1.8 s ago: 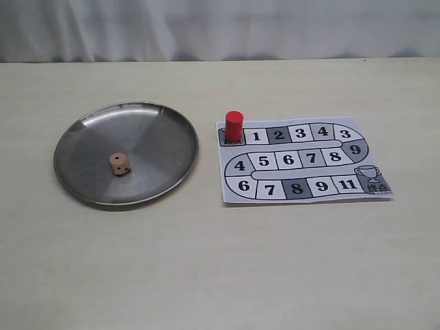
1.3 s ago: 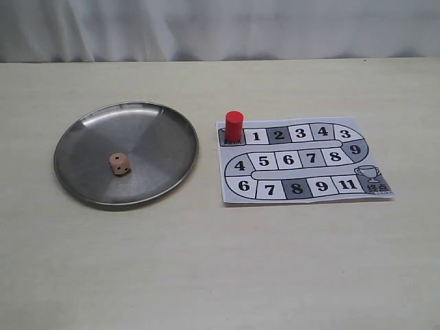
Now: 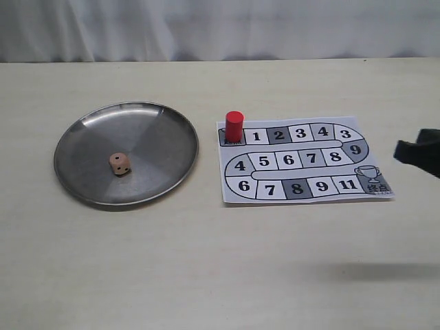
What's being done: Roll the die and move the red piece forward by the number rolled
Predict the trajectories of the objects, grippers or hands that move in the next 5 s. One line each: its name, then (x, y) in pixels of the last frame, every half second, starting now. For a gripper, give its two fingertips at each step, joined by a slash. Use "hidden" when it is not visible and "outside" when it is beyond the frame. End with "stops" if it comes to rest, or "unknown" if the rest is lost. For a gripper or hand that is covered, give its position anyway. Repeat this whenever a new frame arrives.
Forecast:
wooden die: (120, 164) (120, 164) (120, 164) (120, 164) hidden (241, 63) (297, 148) (308, 178) hidden hidden hidden
robot's right gripper: (426, 134)/(430, 134) (262, 132)/(282, 128) (166, 145)/(198, 132) (103, 158)/(138, 139) (114, 162)/(131, 152) (229, 66)/(249, 60) (280, 146)/(299, 142) (280, 119)/(311, 111) (326, 180)/(329, 179) (323, 195)/(326, 194) (323, 195)/(326, 194)

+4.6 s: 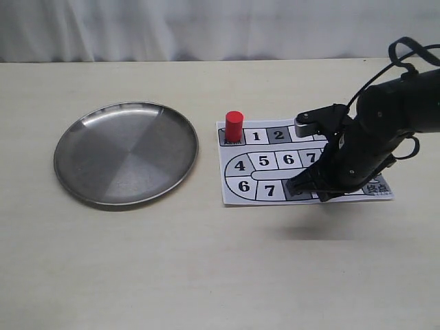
red cylinder piece: (234, 126) (234, 126) (234, 126) (234, 126) (234, 126) (236, 125) (249, 126) (261, 118) (272, 88) (285, 114) (285, 126)
robot's right gripper: (323, 195)/(326, 194) (323, 195)/(326, 194) (291, 148)/(294, 147) (222, 115)/(256, 103) (218, 116)/(251, 104) (225, 124)/(242, 118) (240, 60)/(260, 56) (247, 126)/(264, 122) (262, 60)/(283, 57) (272, 123)/(290, 120) (272, 111)/(291, 108)

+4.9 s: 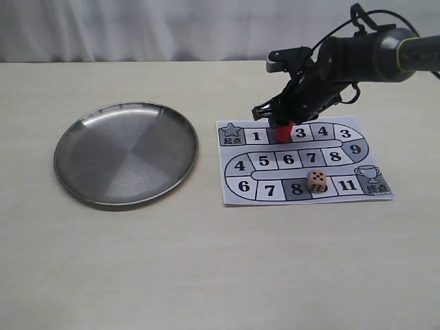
red cylinder piece: (284, 126) (291, 126) (298, 125) (306, 124) (316, 124) (326, 119) (339, 95) (360, 91) (349, 125) stops
robot's right gripper: (271, 123)/(290, 120) (291, 58)/(312, 53) (289, 124)/(307, 120) (291, 121)/(310, 117) (323, 66)/(345, 63) (311, 123)/(330, 121) (326, 73)/(347, 69) (347, 98)/(369, 96) (336, 127)/(358, 125) outside outside

